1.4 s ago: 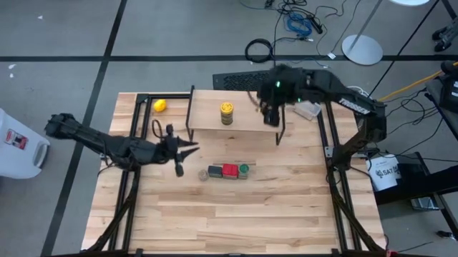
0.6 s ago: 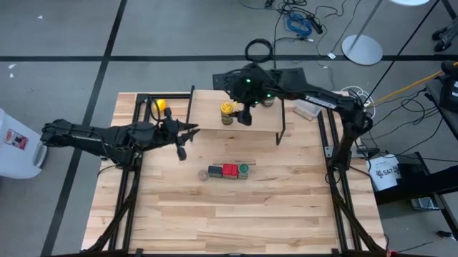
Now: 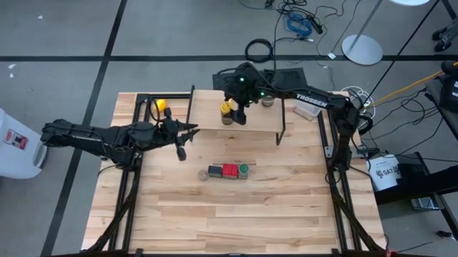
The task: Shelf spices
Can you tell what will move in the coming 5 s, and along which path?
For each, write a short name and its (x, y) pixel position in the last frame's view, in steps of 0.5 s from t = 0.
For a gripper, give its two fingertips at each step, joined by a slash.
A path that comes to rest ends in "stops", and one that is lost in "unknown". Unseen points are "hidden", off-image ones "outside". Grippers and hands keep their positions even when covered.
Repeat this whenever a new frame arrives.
yellow-lid spice jar: (227, 114) (233, 123) (240, 132) (247, 145) (253, 173) stops
robot's right gripper: (224, 116)/(226, 101) (223, 118)/(224, 106) (227, 120)/(228, 110) (245, 148)/(244, 136) (256, 174)/(256, 162) (253, 178)/(254, 167) (252, 177)/(253, 166) (251, 176)/(253, 165) (249, 178)/(251, 164) (257, 135)/(263, 118) (267, 92)/(274, 75)

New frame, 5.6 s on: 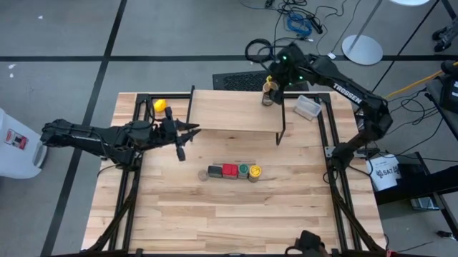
tan-lid spice jar: (269, 95) (270, 99) (270, 103) (273, 139) (273, 170) (270, 174) stops
robot's left gripper: (200, 125)/(201, 129) (200, 125)/(201, 130) (200, 125)/(201, 130) (200, 125)/(201, 130) (200, 125)/(201, 130) (200, 125)/(201, 130) (200, 125)/(201, 130) (201, 129)/(202, 133) (201, 134)/(202, 138) (199, 147)/(199, 151) (192, 161)/(193, 165)
robot's right gripper: (265, 94)/(270, 79) (263, 96)/(267, 85) (265, 101)/(269, 90) (271, 146)/(273, 134) (268, 173)/(272, 160) (265, 178)/(270, 167) (264, 178)/(269, 166) (263, 179)/(268, 165) (270, 181)/(275, 166) (271, 180)/(275, 165) (277, 179)/(280, 164)

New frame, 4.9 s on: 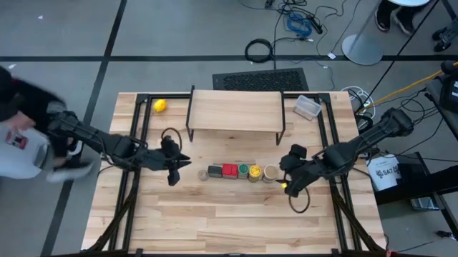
clear pink salt shaker: (203, 175) (203, 175) (203, 175) (203, 175) (203, 175) (203, 175) (203, 176) (205, 181) (207, 185) stops
robot's left gripper: (190, 159)/(191, 163) (197, 168)/(199, 173) (200, 172)/(205, 183) (198, 171)/(205, 182) (198, 172)/(204, 183) (200, 170)/(204, 181) (199, 173)/(202, 185) (200, 176)/(205, 186) (205, 180)/(211, 191) stops
robot's right gripper: (276, 180)/(279, 165) (277, 178)/(279, 162) (273, 174)/(275, 157) stops

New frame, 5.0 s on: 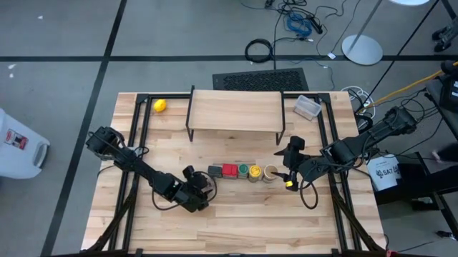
clear pink salt shaker: (208, 185) (209, 186) (209, 187) (204, 188) (200, 176) (205, 163) (214, 161) stops
robot's left gripper: (208, 179)/(212, 190) (208, 181)/(212, 190) (210, 184)/(213, 192) (206, 190)/(206, 200) (199, 169)/(196, 180) (200, 154)/(196, 163) (205, 153)/(200, 161) (208, 154)/(203, 162) (208, 155)/(203, 163) (208, 155)/(203, 163) (209, 151)/(205, 161)
robot's right gripper: (272, 172)/(274, 155) (272, 172)/(274, 155) (272, 172)/(274, 155) (270, 172)/(273, 155) (246, 181)/(246, 164) (228, 164)/(226, 150) (220, 164)/(216, 153) (210, 167)/(207, 154) (209, 169)/(206, 156) stops

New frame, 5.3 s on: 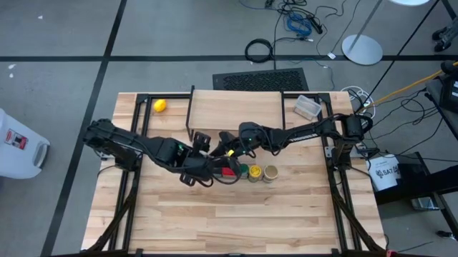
clear pink salt shaker: (211, 158) (209, 157) (207, 156) (207, 152) (206, 148) (207, 153) (207, 153) (210, 153) (214, 154) (214, 156) (215, 159)
robot's left gripper: (210, 148)/(205, 161) (208, 145)/(205, 161) (201, 149)/(203, 166) (194, 147)/(205, 162) (192, 148)/(205, 159) (192, 149)/(205, 161) (200, 155)/(213, 167) (214, 161)/(223, 182) (206, 160)/(216, 178) (203, 156)/(214, 171) (216, 151)/(226, 168)
robot's right gripper: (209, 166)/(207, 159) (209, 164)/(207, 158) (208, 159)/(206, 152) (207, 154)/(205, 147) (207, 153)/(204, 145) (208, 157)/(204, 148) (208, 156)/(204, 147) (212, 156)/(207, 148) (216, 159)/(211, 150) stops

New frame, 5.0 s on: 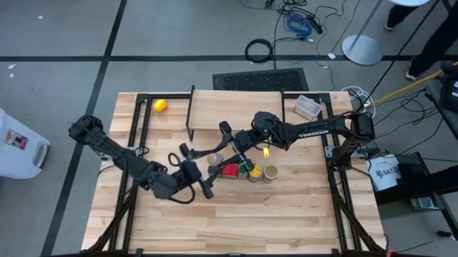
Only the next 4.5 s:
clear pink salt shaker: (215, 159) (215, 160) (215, 160) (215, 160) (216, 160) (220, 151) (231, 132) (246, 123) (258, 117) (258, 119)
robot's left gripper: (216, 151)/(226, 168) (216, 152)/(225, 170) (216, 154)/(222, 166) (216, 154)/(222, 164) (216, 154)/(222, 164) (218, 145)/(224, 156) (232, 111)/(236, 122) (252, 100)/(254, 110) (261, 110)/(261, 120) (262, 113)/(260, 123)
robot's right gripper: (216, 163)/(211, 154) (216, 162)/(211, 153) (216, 163)/(211, 153) (216, 162)/(211, 153) (217, 163)/(210, 149) (238, 155)/(232, 138) (271, 151)/(268, 135) (271, 138)/(273, 123) (266, 127)/(271, 112) (258, 127)/(261, 112)

